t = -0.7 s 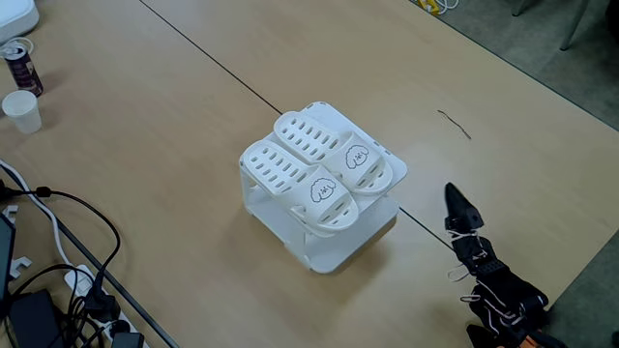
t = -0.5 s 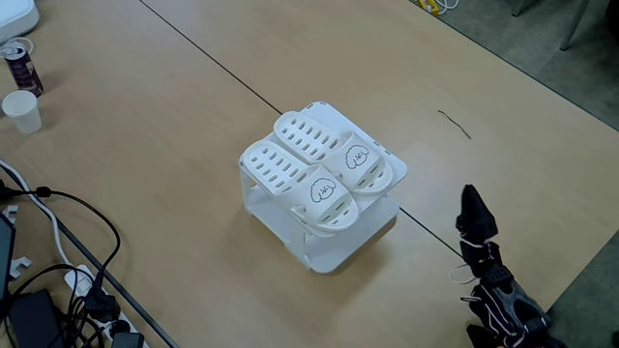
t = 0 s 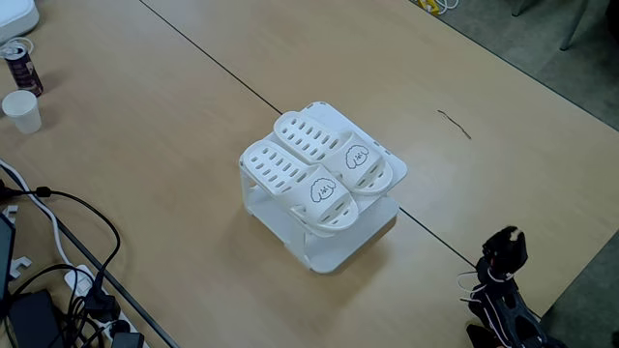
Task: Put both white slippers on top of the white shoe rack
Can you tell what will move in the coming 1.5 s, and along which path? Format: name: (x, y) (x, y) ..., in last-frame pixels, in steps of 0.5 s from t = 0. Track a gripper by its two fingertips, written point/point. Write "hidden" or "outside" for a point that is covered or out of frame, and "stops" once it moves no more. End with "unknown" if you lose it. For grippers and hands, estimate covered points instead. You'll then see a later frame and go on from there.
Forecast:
gripper: (519, 228)/(518, 227) (550, 271)/(549, 270) stops

